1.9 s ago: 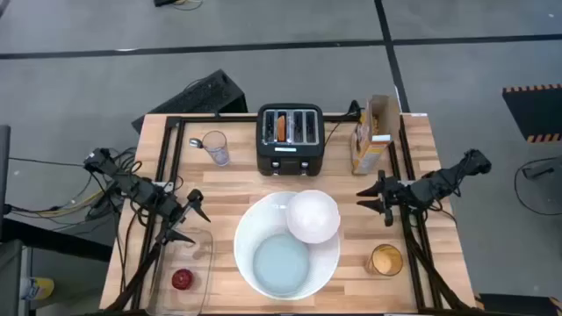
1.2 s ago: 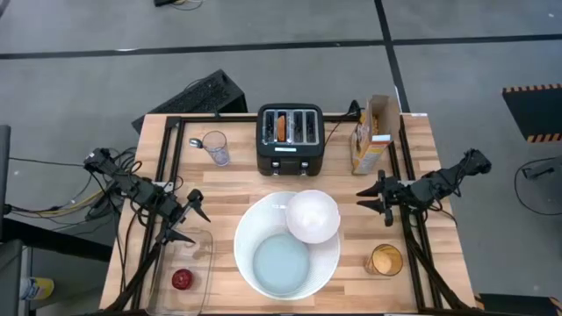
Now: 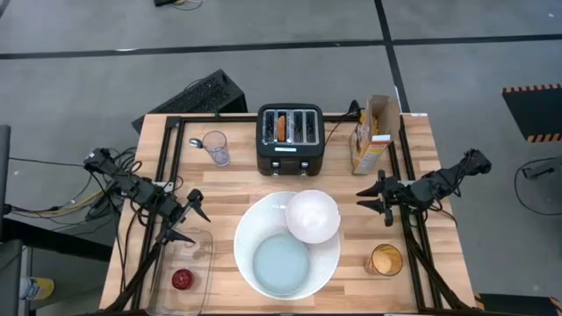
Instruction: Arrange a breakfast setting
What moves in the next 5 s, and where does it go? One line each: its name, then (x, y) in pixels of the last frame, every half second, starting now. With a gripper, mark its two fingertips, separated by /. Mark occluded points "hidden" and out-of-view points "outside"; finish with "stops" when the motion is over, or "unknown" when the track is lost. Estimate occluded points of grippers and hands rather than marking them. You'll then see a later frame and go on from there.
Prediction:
robot's left gripper: (210, 223)/(196, 242) (213, 213)/(202, 233) (209, 187)/(203, 208) (201, 155)/(207, 178) (211, 135)/(221, 156) (238, 123)/(249, 144) (262, 105)/(275, 122) (272, 102)/(286, 115) (276, 109)/(290, 120) (274, 113)/(288, 123) (273, 118)/(287, 125)

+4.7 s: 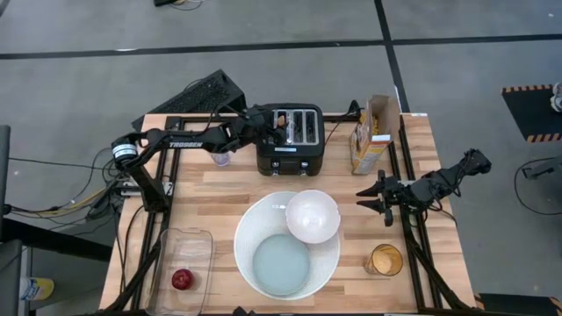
bagel half: (281, 129) (281, 129) (281, 129) (281, 129) (282, 129) (282, 129) (282, 125) (281, 123) (277, 132) (265, 149) (250, 164)
robot's left gripper: (273, 116)/(287, 125) (272, 119)/(286, 126) (274, 118)/(288, 127) (278, 121)/(290, 130) (280, 124)/(286, 128) (282, 125)/(284, 126) (283, 119)/(285, 121) (284, 113)/(286, 115) (282, 128)/(284, 130) (263, 144)/(264, 146) (244, 158)/(245, 161)

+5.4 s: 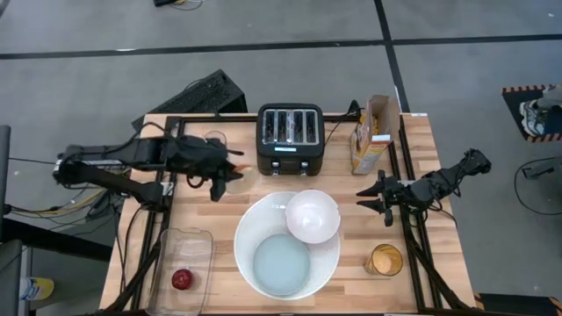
bagel half: (241, 179) (250, 205) (255, 232) (261, 249) (265, 257) (266, 256) (266, 258) (269, 262) stops
robot's left gripper: (242, 173)/(242, 176) (252, 198)/(253, 201) (258, 226)/(258, 229) (265, 242)/(265, 244) (269, 251)/(269, 254) (269, 248)/(270, 251) (269, 245)/(271, 250) (270, 241)/(273, 248) (266, 237)/(268, 244) (237, 229)/(240, 236) (212, 232)/(217, 237)

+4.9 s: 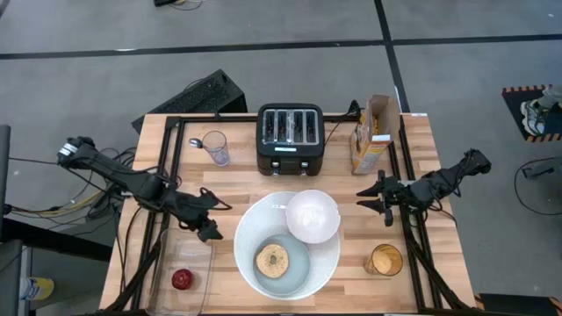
robot's left gripper: (217, 232)/(221, 237) (194, 241)/(198, 245) (174, 256)/(180, 261) (177, 267)/(184, 272) (176, 270)/(187, 276) (171, 272)/(187, 282) (175, 274)/(189, 286) (177, 271)/(192, 283) stops

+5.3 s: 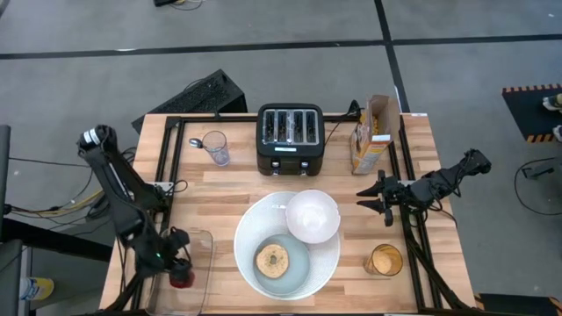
red apple: (182, 277) (188, 257) (207, 228) (228, 213) (248, 223) (262, 237) (277, 251) (285, 258) (288, 258) stops
robot's left gripper: (179, 271)/(188, 278) (187, 251)/(191, 256) (205, 218)/(208, 223) (222, 204)/(225, 213) (246, 218)/(250, 228) (263, 234)/(265, 247) (274, 243)/(275, 257) (283, 249)/(284, 264) (285, 251)/(284, 267) (287, 250)/(287, 266) (290, 250)/(290, 265)

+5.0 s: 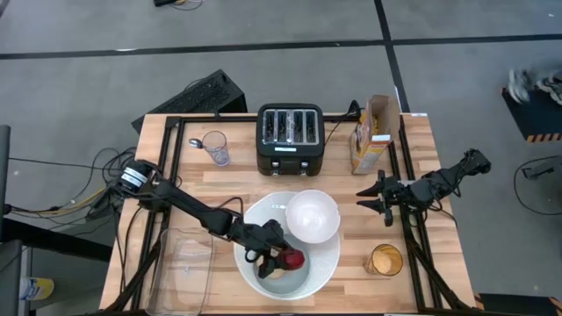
robot's left gripper: (290, 250)/(290, 265) (291, 247)/(290, 263) (290, 244)/(290, 262) (288, 246)/(289, 263) (282, 235)/(276, 254) (246, 195)/(240, 216) (229, 193)/(224, 212) (228, 196)/(223, 215) (229, 198)/(224, 217) (228, 198)/(224, 217) (223, 199)/(219, 217)

